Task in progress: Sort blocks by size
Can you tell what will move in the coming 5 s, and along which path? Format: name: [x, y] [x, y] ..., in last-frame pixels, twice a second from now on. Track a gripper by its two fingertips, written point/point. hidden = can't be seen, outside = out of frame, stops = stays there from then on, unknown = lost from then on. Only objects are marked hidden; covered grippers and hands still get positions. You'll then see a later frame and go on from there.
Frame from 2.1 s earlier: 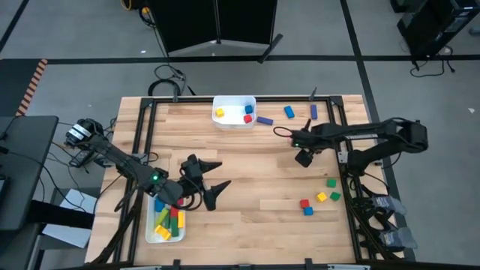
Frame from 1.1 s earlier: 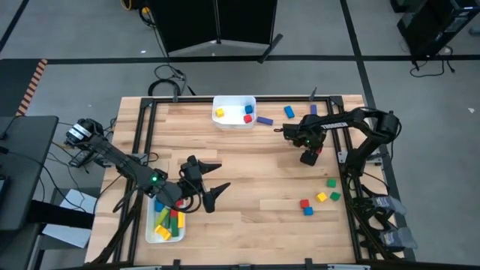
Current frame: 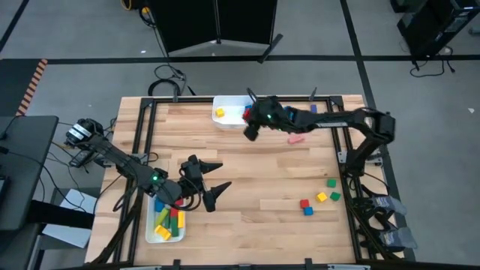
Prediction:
red cube: [305, 203] [305, 203] [305, 203] [305, 203] [305, 203] [305, 203] [305, 203] [305, 203] [304, 203] [303, 202] [269, 157]
robot's left gripper: [223, 164]/[231, 182] [223, 164]/[231, 182] [222, 162]/[231, 179] [244, 159]/[252, 173] [277, 172]/[283, 188] [293, 187]/[295, 205] [296, 194]/[298, 214] [300, 193]/[302, 213] [304, 197]/[306, 214] [303, 199]/[304, 206] [269, 155]/[273, 161]
robot's right gripper: [244, 117]/[247, 112] [235, 108]/[243, 97] [259, 126]/[265, 114] [280, 155]/[283, 146] [286, 162]/[287, 152] [291, 166]/[292, 156] stops

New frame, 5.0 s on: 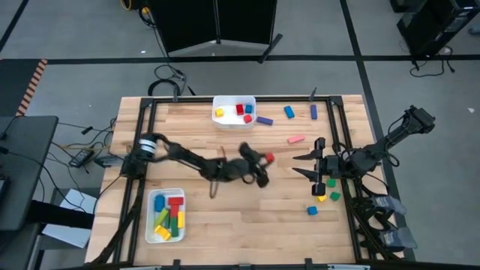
red cube: [269, 157] [241, 133] hidden hidden [235, 121] [235, 121] [235, 121] [235, 121] [235, 121] [235, 121] hidden
blue cube: [312, 211] [312, 211] [312, 211] [312, 211] [312, 211] hidden hidden hidden hidden [243, 116] [236, 118]
robot's left gripper: [269, 155]/[273, 161] [242, 130]/[246, 135] [230, 109]/[235, 113] [229, 107]/[238, 114] [234, 105]/[243, 116] [227, 115]/[233, 124] [228, 119]/[234, 129] [228, 118]/[234, 127] [219, 108]/[224, 119] [222, 112]/[227, 122] [240, 128]/[244, 139]
robot's right gripper: [293, 168]/[293, 158] [289, 162]/[290, 153] [286, 133]/[290, 127] [274, 139]/[278, 133] [282, 193]/[282, 181] [307, 215]/[307, 201] [313, 220]/[313, 206] [293, 202]/[293, 195] [247, 121]/[250, 115] [241, 108]/[247, 98] [264, 105]/[270, 93]

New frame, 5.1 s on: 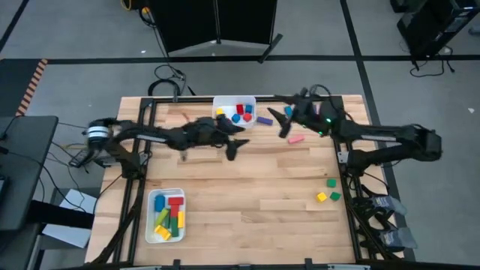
long pink block: [296, 139] [296, 139] hidden hidden hidden hidden [237, 173] hidden hidden hidden [168, 202]
robot's left gripper: [245, 130]/[249, 141] [283, 132]/[287, 145] [292, 134]/[296, 146] [291, 136]/[294, 145] [293, 140]/[294, 144] [291, 143]/[292, 148] [235, 170]/[234, 176] [173, 195]/[173, 201] [159, 202]/[160, 211] [185, 181]/[186, 203] [196, 164]/[198, 185]
robot's right gripper: [268, 108]/[274, 96] [282, 122]/[287, 109] [280, 129]/[284, 115] [280, 131]/[284, 117] [281, 129]/[285, 116] [282, 131]/[286, 117] [283, 136]/[286, 122] [262, 139]/[266, 127] [265, 148]/[268, 135] [269, 138]/[274, 126] [269, 129]/[273, 118]

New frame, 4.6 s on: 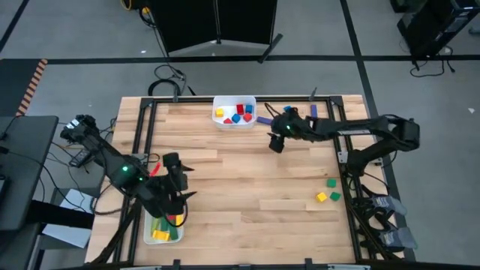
long purple block: [265, 121] [265, 121] [265, 121] [255, 143] [229, 166] [179, 191] [167, 211] [163, 219] [161, 223] stops
robot's left gripper: [194, 171]/[196, 192] [192, 160]/[196, 181] [190, 157]/[194, 177] [188, 153]/[194, 173] [180, 138]/[188, 157] [176, 133]/[183, 150] [178, 136]/[183, 153] [183, 141]/[189, 158] [231, 142]/[235, 156] [269, 121]/[275, 131] [288, 110]/[294, 119]
robot's right gripper: [268, 134]/[274, 122] [267, 128]/[271, 118] [264, 129]/[267, 122] [268, 140]/[269, 136] [228, 171]/[228, 166] [181, 197]/[181, 191] [166, 217]/[165, 207] [183, 197]/[184, 184] [257, 158]/[262, 147] [279, 149]/[285, 139] [291, 149]/[298, 139]

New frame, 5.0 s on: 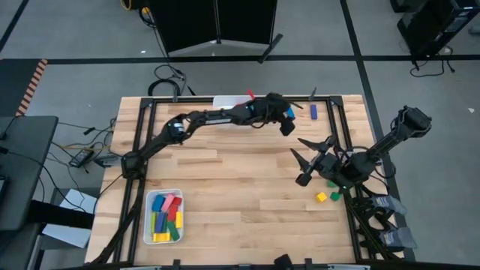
robot's left gripper: [288, 110]/[294, 119] [287, 111]/[293, 118] [282, 104]/[288, 110] [289, 82]/[292, 86] [274, 52]/[274, 55] [248, 72]/[249, 79] [242, 93]/[243, 101] [233, 113]/[234, 121] [225, 120]/[227, 127] [227, 130]/[228, 137] [227, 130]/[228, 137]
robot's right gripper: [291, 149]/[298, 139] [293, 146]/[300, 137] [300, 131]/[306, 127] [279, 140]/[279, 140] [270, 124]/[270, 124] [289, 113]/[289, 113] [304, 121]/[304, 121] [305, 122]/[305, 122] [291, 109]/[291, 109] [290, 108]/[291, 108] [290, 112]/[290, 112]

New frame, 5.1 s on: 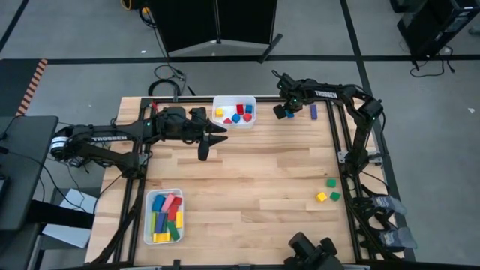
long blue block: [289, 112] [283, 121] [270, 141] [258, 152] [247, 163] [248, 163] [249, 164] [242, 167] [216, 179] [179, 198] hidden
robot's left gripper: [227, 130]/[228, 137] [227, 130]/[228, 137] [227, 129]/[228, 136] [228, 129]/[229, 136] [231, 143]/[233, 150] [244, 155]/[243, 169] [249, 156]/[247, 170] [245, 163]/[244, 168] [237, 166]/[237, 172] [176, 195]/[176, 201] [153, 199]/[157, 207]
robot's right gripper: [290, 114]/[290, 114] [283, 123]/[284, 123] [270, 143]/[270, 142] [249, 161]/[249, 160] [243, 158]/[244, 156] [257, 159]/[257, 157] [260, 159]/[261, 156] [260, 159]/[261, 156] [261, 165]/[261, 163] stops

